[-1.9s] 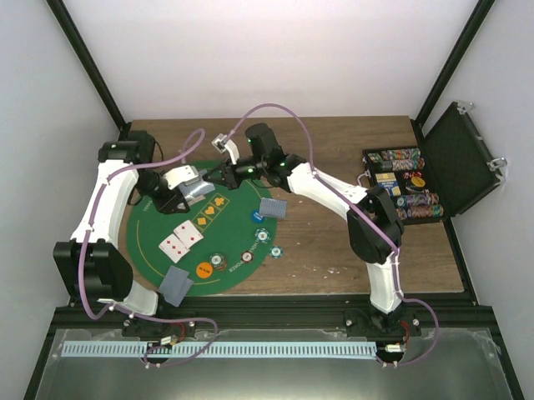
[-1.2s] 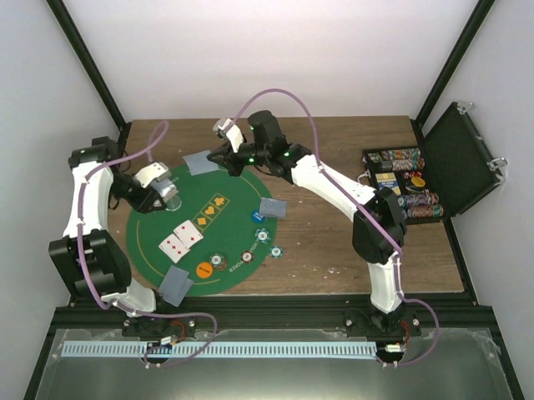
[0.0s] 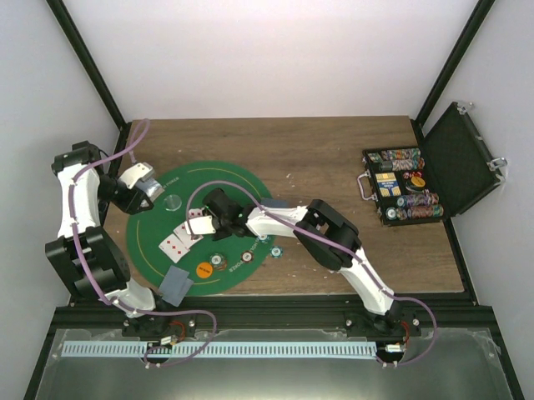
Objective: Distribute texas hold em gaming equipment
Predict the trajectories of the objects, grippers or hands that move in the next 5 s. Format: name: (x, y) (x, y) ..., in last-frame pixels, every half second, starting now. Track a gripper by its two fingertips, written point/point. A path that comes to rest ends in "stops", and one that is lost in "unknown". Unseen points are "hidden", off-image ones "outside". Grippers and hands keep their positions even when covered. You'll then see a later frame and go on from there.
blue-backed playing card: (150, 187) (150, 187) (150, 187) (150, 187) (152, 184) (183, 179) (206, 182) (208, 182) (208, 183) (205, 183) (202, 183)
deck of blue-backed cards: (150, 188) (150, 188) (150, 188) (150, 188) (152, 186) (183, 181) (206, 184) (208, 184) (208, 185) (205, 185) (200, 185)
left gripper: (147, 185)/(149, 198) (147, 185)/(149, 198) (147, 185)/(149, 198) (147, 185)/(149, 198) (149, 182)/(151, 196) (179, 177)/(180, 191) (202, 179)/(201, 194) (204, 180)/(203, 194) (204, 181)/(203, 195) (200, 181)/(200, 195) (196, 181)/(195, 195)
right gripper: (203, 216)/(204, 218) (204, 216)/(205, 219) (204, 214)/(207, 223) (203, 212)/(208, 225) (204, 207)/(208, 221) (229, 157)/(225, 173) (222, 159)/(221, 171) (207, 173)/(205, 183) (204, 174)/(201, 183) (208, 173)/(205, 180) (210, 174)/(208, 179)

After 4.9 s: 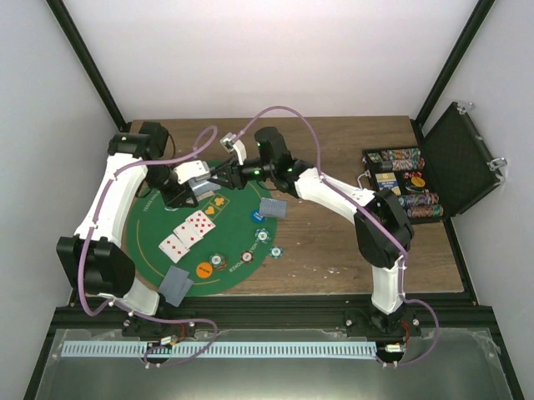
blue-backed playing card: (203, 183) (201, 180) (206, 174) (219, 175) (219, 196) (217, 206) stops
blue-backed playing card: hidden hidden (188, 180) (175, 178) (174, 180) (174, 181) (174, 180) (179, 179) (193, 184) (201, 187) (202, 187)
deck of blue-backed cards: (201, 185) (197, 185) (189, 182) (176, 180) (175, 182) (174, 182) (174, 182) (180, 180) (194, 186) (202, 189) (202, 189)
left gripper: (197, 181)/(196, 195) (193, 181)/(192, 195) (184, 178)/(185, 192) (172, 176)/(173, 190) (171, 178)/(173, 192) (170, 179)/(173, 193) (170, 178)/(173, 192) (176, 177)/(178, 190) (189, 182)/(190, 196) (197, 185)/(198, 199) (197, 184)/(198, 199)
right gripper: (209, 173)/(208, 179) (210, 175)/(210, 178) (216, 172)/(217, 174) (229, 177)/(230, 179) (227, 198)/(228, 200) (225, 208)/(226, 210) (220, 206)/(220, 210) (215, 181)/(215, 185) (215, 167)/(212, 177) (206, 168)/(204, 182) (203, 169)/(203, 181)

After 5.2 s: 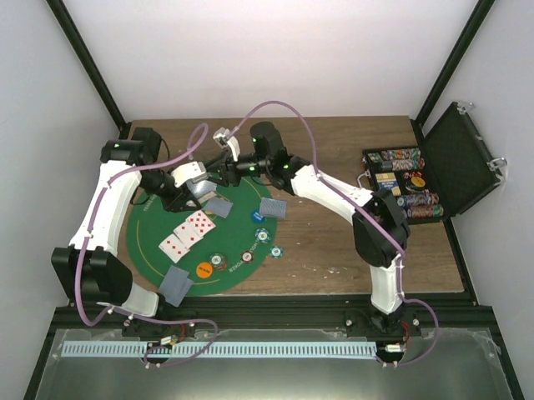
blue-backed playing card: (202, 187) (203, 186) (205, 183) (205, 179) (208, 171) (221, 164) (232, 185) (225, 188) (225, 190) (225, 193) (223, 194)
deck of blue-backed cards: (202, 188) (201, 189) (200, 189) (195, 188) (190, 186) (185, 184) (173, 186) stops
left gripper: (197, 184)/(198, 198) (196, 185)/(197, 199) (195, 185)/(196, 199) (190, 184)/(191, 198) (185, 182)/(186, 196) (180, 181)/(182, 194) (168, 183)/(171, 196) stops
right gripper: (205, 168)/(205, 178) (206, 170)/(207, 173) (206, 169)/(207, 172) (206, 168)/(207, 170) (210, 162)/(211, 164) (226, 155)/(227, 158) (236, 180)/(237, 183) (227, 185)/(228, 187) (227, 190)/(228, 192) (227, 194)/(228, 197) (226, 198)/(227, 201)

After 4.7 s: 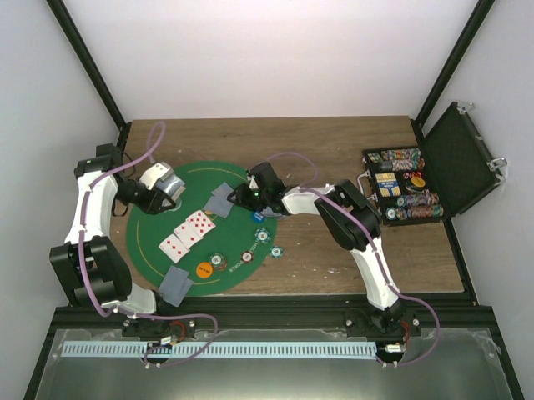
right gripper: (227, 197)/(228, 199) (226, 199)/(226, 202) (226, 201)/(226, 204) (226, 202)/(227, 205) (225, 204)/(226, 206) (224, 204)/(225, 206) (224, 192)/(225, 195) (225, 184)/(226, 187) (226, 193)/(226, 195) (230, 188)/(231, 190) (234, 188)/(235, 190)

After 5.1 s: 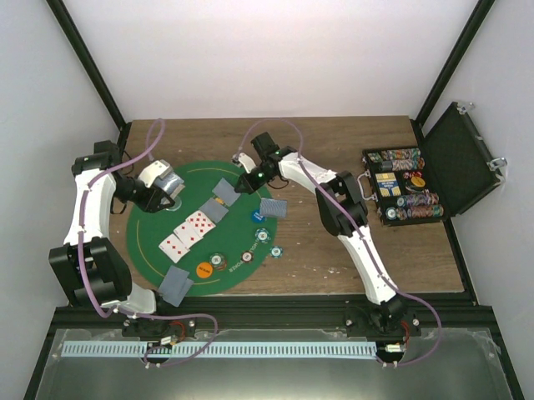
deck of blue-backed cards: (170, 182) (170, 183) (170, 183) (173, 184) (188, 185) (202, 186) (215, 187) (215, 187) (224, 184) (243, 175) (310, 190)
left gripper: (166, 179)/(169, 193) (166, 180)/(169, 194) (166, 180)/(169, 194) (169, 180)/(172, 194) (183, 181)/(185, 195) (197, 182)/(198, 197) (210, 183)/(210, 198) (210, 183)/(210, 198) (213, 178)/(213, 202) (216, 173)/(216, 205) (215, 176)/(214, 207)
right gripper: (234, 188)/(236, 191) (233, 192)/(235, 195) (232, 191)/(234, 193) (231, 187)/(233, 190) (230, 175)/(231, 179) (229, 163)/(229, 168) (227, 156)/(226, 162) (214, 173)/(213, 182) (225, 175)/(225, 181) (248, 171)/(248, 175) (314, 189)/(314, 193)

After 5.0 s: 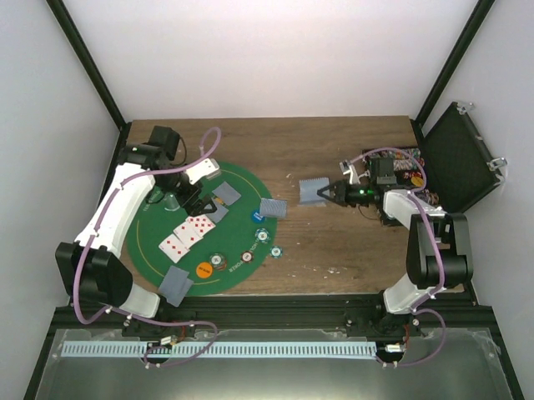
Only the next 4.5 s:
deck of blue-backed cards: (315, 191) (322, 201) (326, 210) (326, 215) stops
left gripper: (214, 176)/(214, 207) (214, 176)/(214, 207) (214, 176)/(214, 207) (214, 176)/(213, 207) (212, 173)/(210, 204) (187, 161)/(193, 191) (176, 166)/(182, 188) (164, 184)/(170, 195) (152, 201)/(172, 212) (135, 195)/(176, 202)
right gripper: (318, 191)/(318, 194) (325, 200)/(325, 203) (328, 211)/(329, 214) (332, 212)/(332, 216) (342, 189)/(343, 193) (330, 202)/(332, 205) (334, 184)/(337, 193) (348, 160)/(363, 173) (358, 185)/(395, 187) (351, 185)/(394, 187)

